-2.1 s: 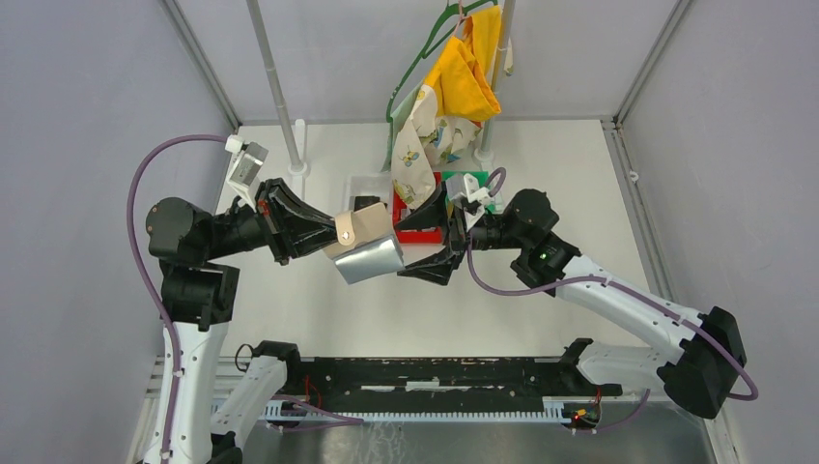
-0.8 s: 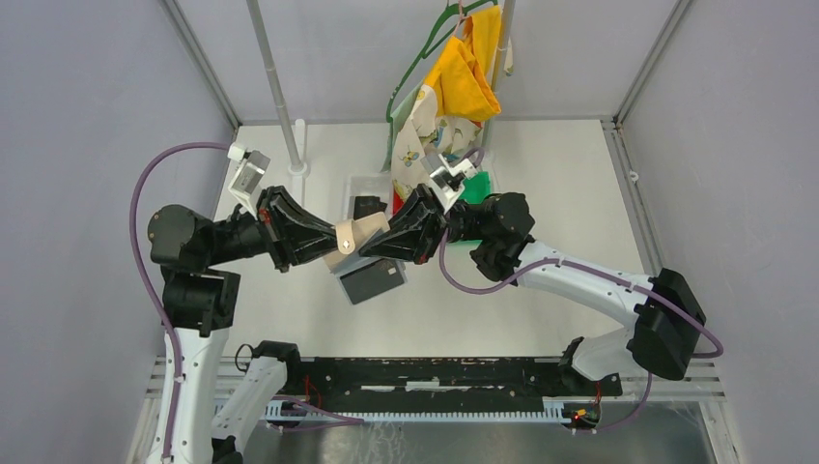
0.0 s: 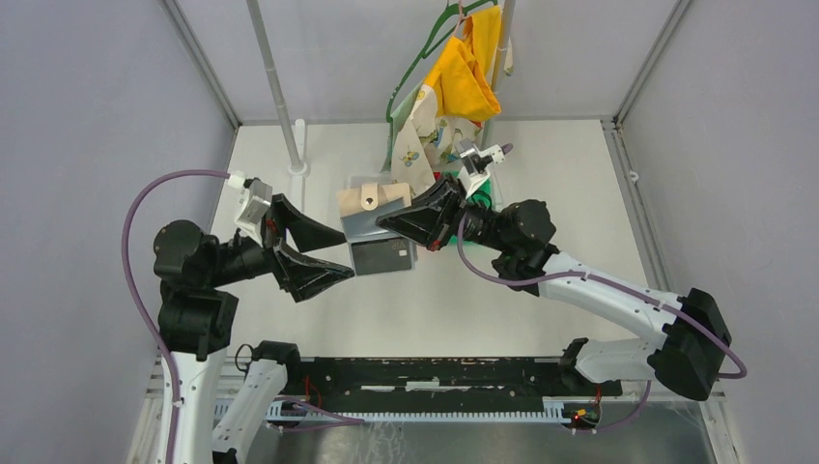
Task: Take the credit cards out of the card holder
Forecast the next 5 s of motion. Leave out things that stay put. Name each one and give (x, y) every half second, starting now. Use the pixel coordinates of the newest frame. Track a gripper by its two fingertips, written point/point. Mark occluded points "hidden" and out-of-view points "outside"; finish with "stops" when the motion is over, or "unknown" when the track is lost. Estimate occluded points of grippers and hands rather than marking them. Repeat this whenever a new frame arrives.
tan card holder: (376, 227) (355, 226) (366, 212) (371, 217) (366, 222) (355, 219) (350, 219) (347, 218) (350, 222) (354, 225) (358, 232)
black credit card: (381, 256) (357, 258) (358, 241) (363, 238) (359, 241) (343, 238) (341, 234) (338, 232) (339, 238) stops
robot's left gripper: (348, 234)/(354, 264) (350, 234)/(358, 258) (353, 242)/(355, 248) (355, 242)/(357, 248) (354, 240)/(357, 255) (350, 233)/(355, 260) (344, 230)/(349, 249) (342, 229)/(346, 237) (344, 228)/(347, 233) (346, 232)/(349, 237) (344, 218)/(349, 224)
robot's right gripper: (376, 217)/(376, 217) (355, 217)/(355, 217) (367, 204)/(367, 204) (372, 201)/(371, 192) (366, 216)/(365, 216) (364, 207)/(364, 207) (367, 200)/(367, 200) (361, 200)/(361, 200) (361, 208)/(361, 208) (365, 208)/(365, 208) (426, 178)/(439, 163)

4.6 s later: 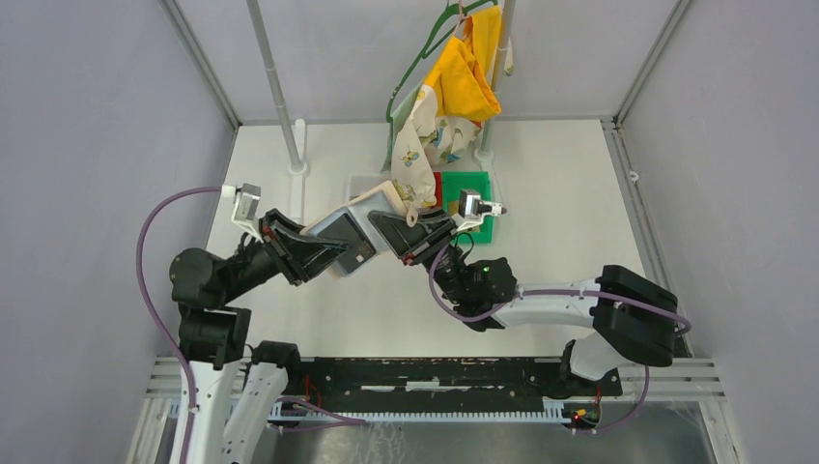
tan card holder: (356, 226) (358, 234) (352, 267) (355, 274) (358, 274) (361, 267) (364, 260) (366, 254) (367, 251) (364, 241) (362, 232)
black credit card: (346, 242) (342, 237) (333, 266) (334, 273) (338, 271) (344, 264) (351, 256) (354, 247) (356, 244) (356, 235) (355, 226)
robot's left gripper: (347, 233)/(350, 238) (345, 229)/(349, 235) (336, 262)/(339, 271) (339, 266)/(341, 275) (341, 271)/(343, 280) (344, 267)/(346, 284) (356, 269)/(356, 285) (360, 252)/(360, 269) (359, 249)/(361, 257) (354, 238)/(358, 244) (353, 231)/(358, 236)
robot's right gripper: (371, 212)/(370, 209) (400, 169)/(423, 145) (366, 236)/(374, 199) (345, 277)/(342, 241) (343, 272)/(339, 255) (346, 261)/(346, 257) (358, 243)/(357, 238) (361, 241)/(359, 235) (361, 241)/(358, 229) (380, 210)/(385, 173) (353, 246)/(359, 222)

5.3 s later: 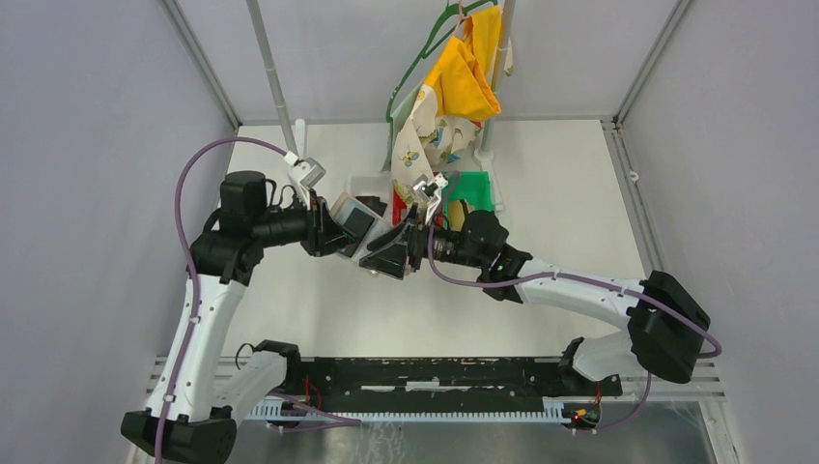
robot's right gripper: (360, 259)/(368, 244) (370, 246)/(372, 237) (373, 239)/(371, 234) (367, 232)/(367, 232) (368, 233)/(368, 233) (373, 234)/(373, 234) (380, 242)/(380, 242) (370, 240)/(368, 239) (370, 243)/(370, 243) (375, 248)/(375, 248) (378, 251)/(378, 251)

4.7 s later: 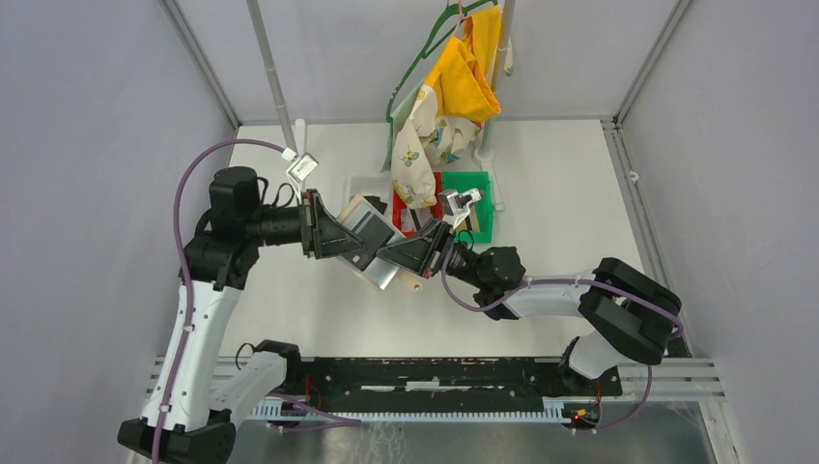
tan card holder: (372, 242) (372, 242) (372, 241) (368, 239) (364, 238) (365, 238) (366, 236) (366, 233) (360, 234) (350, 237) (347, 238)
black credit card: (367, 238) (367, 240) (369, 240) (365, 237) (362, 236) (368, 245) (372, 248) (376, 253) (375, 241) (370, 217) (365, 208)
robot's left gripper: (364, 240)/(367, 243) (363, 238)/(365, 241) (363, 238)/(365, 240) (363, 236)/(365, 240) (363, 237)/(365, 240) (363, 237)/(365, 240) (363, 234)/(365, 237) (363, 233)/(365, 236) (354, 222)/(358, 226) (337, 229)/(343, 235) (340, 235)/(345, 240)
robot's right gripper: (377, 250)/(377, 250) (378, 250)/(378, 250) (377, 248)/(377, 248) (366, 241)/(366, 241) (368, 245)/(368, 245) (375, 253)/(375, 253) (372, 248)/(370, 247) (379, 253)/(379, 253) (410, 226)/(410, 226) (374, 193)/(374, 193) (366, 208)/(366, 208)

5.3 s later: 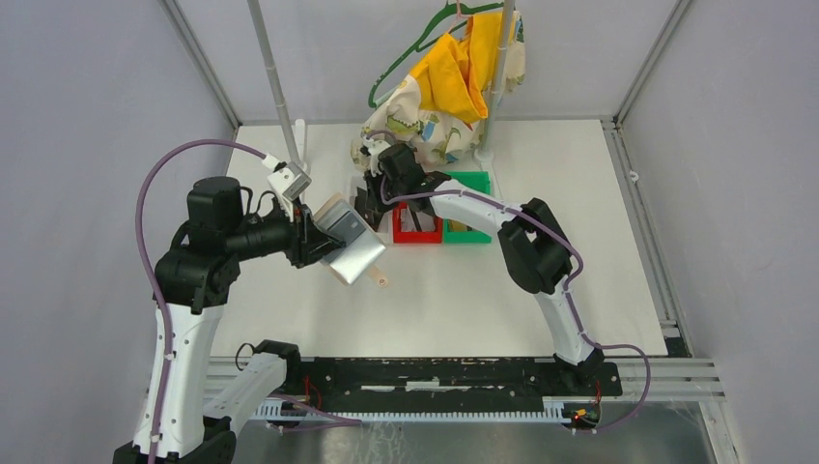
tan card holder: (348, 238) (349, 238) (350, 239) (350, 239) (351, 240) (353, 243) (356, 248) (358, 251) (361, 252) (365, 258) (369, 266)
black credit card: (366, 208) (371, 213) (374, 214) (374, 214) (377, 224) (379, 231) stops
white bin: (370, 209) (372, 210) (372, 210) (372, 210) (376, 222) (377, 230) stops
red bin: (417, 208) (420, 209) (420, 209) (420, 209) (424, 218) (426, 224) stops
robot's left gripper: (340, 235)/(346, 241) (341, 235)/(346, 241) (341, 235)/(346, 241) (342, 236)/(347, 242) (343, 235)/(347, 241) (344, 235)/(349, 241) (350, 242)/(353, 249) (352, 248)/(355, 255) (357, 247)/(359, 254) stops
robot's right gripper: (368, 205)/(369, 205) (373, 215)/(385, 208) (419, 224)/(443, 213) (441, 219)/(459, 214) (448, 222)/(456, 221) (445, 236)/(466, 234) (417, 216)/(440, 199) (381, 252)/(383, 228) (371, 253)/(369, 245) (377, 258)/(377, 258) (378, 262)/(378, 262)

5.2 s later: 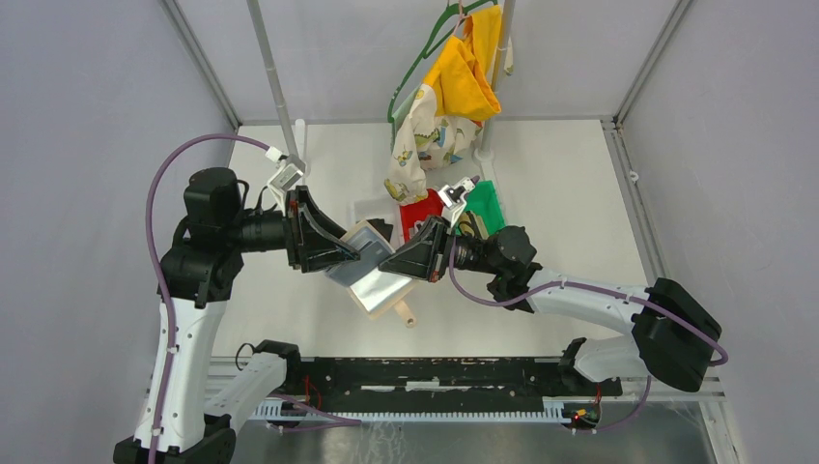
tan card holder: (371, 269) (372, 270) (374, 272) (374, 278) (375, 280) (360, 266) (349, 255) (357, 261) (370, 273) (375, 276) (378, 277)
robot's left gripper: (358, 241)/(360, 254) (358, 238)/(360, 247) (355, 236)/(361, 246) (360, 251)/(361, 261) (359, 254)/(359, 259) (344, 239)/(347, 247) (327, 233)/(332, 241) (343, 241)/(346, 249) (355, 247)/(356, 253) (356, 239)/(361, 268) (360, 260)/(362, 274)
robot's right gripper: (379, 263)/(379, 263) (379, 265)/(379, 265) (380, 267)/(380, 267) (383, 271)/(383, 271) (385, 273)/(380, 265) (390, 237)/(392, 207) (374, 234)/(389, 209) (368, 249)/(373, 218) (369, 258)/(365, 244) stops

